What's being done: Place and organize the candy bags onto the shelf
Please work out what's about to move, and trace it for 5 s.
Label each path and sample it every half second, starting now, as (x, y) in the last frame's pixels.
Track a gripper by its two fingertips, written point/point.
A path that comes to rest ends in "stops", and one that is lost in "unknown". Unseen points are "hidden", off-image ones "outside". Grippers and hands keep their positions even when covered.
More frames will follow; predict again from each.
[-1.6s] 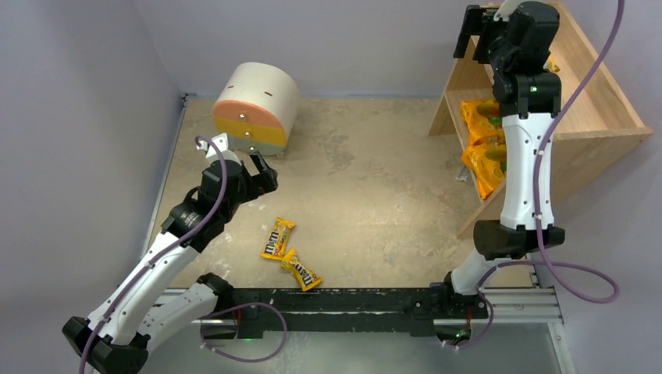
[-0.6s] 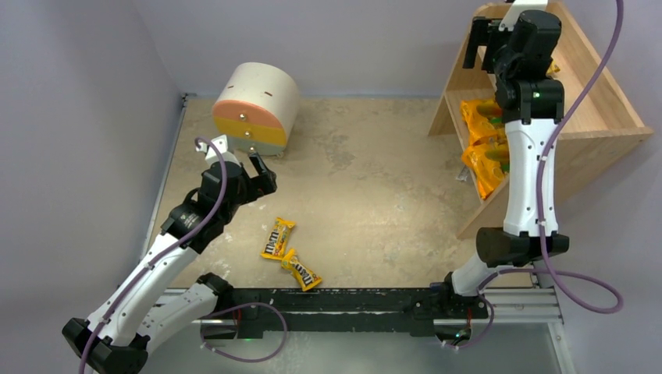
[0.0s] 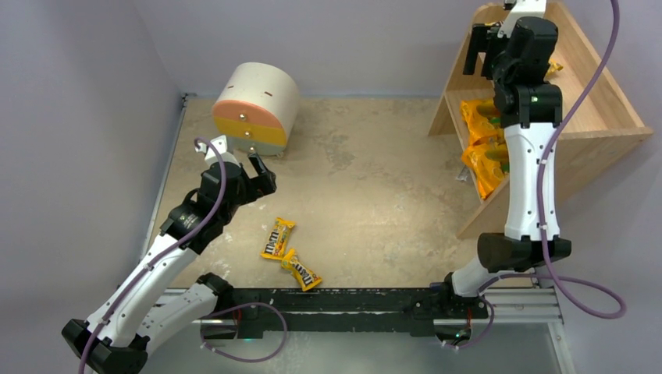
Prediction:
yellow M&M's candy bag: (278, 239) (278, 239) (278, 239) (279, 238) (279, 238) (283, 233) (284, 229) (290, 228) (294, 235) (298, 241) (297, 243)
robot's left gripper: (242, 185)/(273, 174) (242, 185)/(273, 174) (245, 190)/(275, 180) (253, 235)/(277, 228) (263, 239)/(283, 233) (278, 229)/(284, 228) (280, 228)/(285, 227) (296, 225)/(300, 224) (297, 229)/(301, 228) (296, 236)/(299, 235) (295, 238)/(298, 238)
robot's right gripper: (477, 54)/(519, 55) (482, 49)/(526, 51) (419, 63)/(460, 54) (355, 176)/(380, 167) (354, 205)/(374, 194) (355, 213)/(374, 204) (358, 211)/(376, 203) (317, 247)/(333, 220) (298, 265)/(304, 233) (291, 260)/(292, 237) (295, 244)/(295, 240)

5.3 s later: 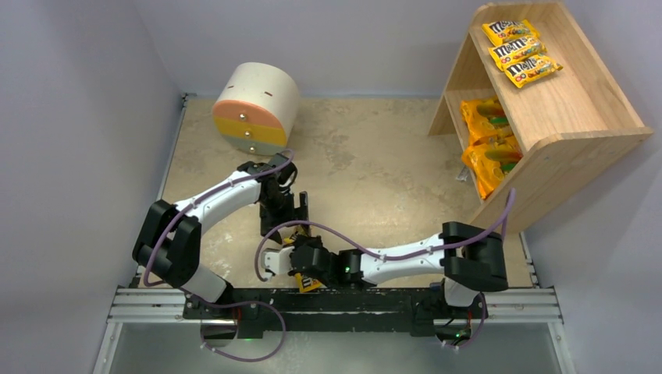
yellow M&M's candy bag: (296, 243) (307, 235) (361, 150) (434, 73) hidden hidden hidden hidden hidden hidden (530, 95)
robot's left gripper: (283, 242)/(310, 235) (293, 237)/(320, 228) (295, 242)/(320, 233) (296, 239)/(321, 233) (287, 230)/(313, 229) (284, 225)/(310, 226) (280, 225)/(306, 226) (281, 227)/(306, 228) (280, 227)/(305, 227) (279, 227)/(304, 226) (258, 217)/(287, 214)
robot's right gripper: (298, 239)/(298, 236) (310, 237)/(310, 235) (353, 151)/(355, 149) (442, 72)/(445, 71) (520, 47)/(524, 45) (539, 58)/(542, 56) (523, 79)/(526, 77) (534, 83)/(537, 81) (518, 93)/(543, 75) (470, 89)/(514, 60) (376, 131)/(406, 116)

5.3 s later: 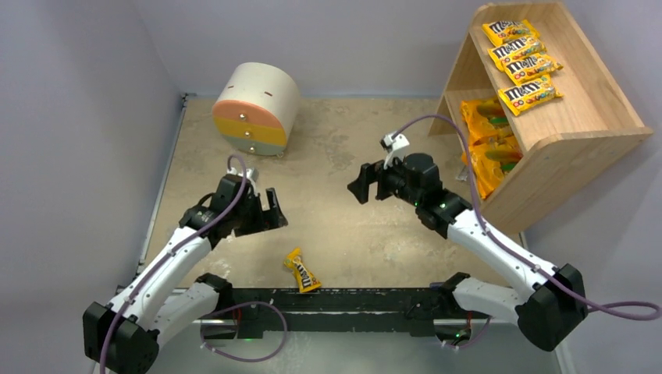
yellow M&M's candy bag: (302, 271) (302, 271) (303, 265) (304, 258) (313, 226) (318, 212) (316, 214) (317, 217) (320, 222) (334, 212) (324, 225)
robot's left gripper: (260, 228)/(286, 223) (279, 268)/(295, 261) (288, 264)/(296, 258) (299, 252)/(299, 252) (314, 194)/(315, 193) (315, 200)/(316, 199) (312, 201)/(313, 200) (311, 202)/(311, 201) (289, 199)/(311, 183) (293, 185)/(312, 192) (313, 207)/(310, 241)
robot's right gripper: (350, 184)/(375, 173) (362, 193)/(386, 186) (363, 192)/(387, 186) (360, 200)/(383, 195) (321, 238)/(339, 211) (320, 244)/(331, 213) (304, 239)/(311, 214) (307, 224)/(308, 220) (316, 226)/(318, 221) (329, 214)/(333, 209) (320, 225)/(322, 221)

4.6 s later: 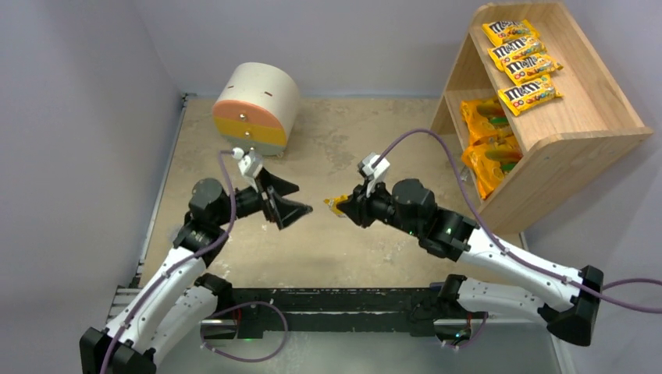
yellow M&M's candy bag: (340, 206) (320, 230) (320, 225) (375, 152) (432, 79) (528, 68) (579, 88) (565, 103) (550, 119) (546, 123) (546, 123)
robot's left gripper: (299, 187)/(312, 206) (316, 212)/(311, 247) (319, 235)/(318, 244) (321, 223)/(317, 250) (318, 200)/(324, 227) (316, 200)/(324, 227) (318, 202)/(326, 227) (317, 201)/(325, 227) (316, 202)/(325, 227) (316, 202)/(325, 227) (303, 187)/(322, 204)
robot's right gripper: (336, 205)/(340, 202) (318, 227)/(320, 223) (316, 221)/(317, 217) (328, 206)/(330, 202) (420, 74)/(427, 71) (527, 43)/(533, 40) (571, 97)/(579, 95) (531, 110)/(537, 106) (520, 116)/(545, 104) (490, 116)/(537, 93) (374, 123)/(408, 105)

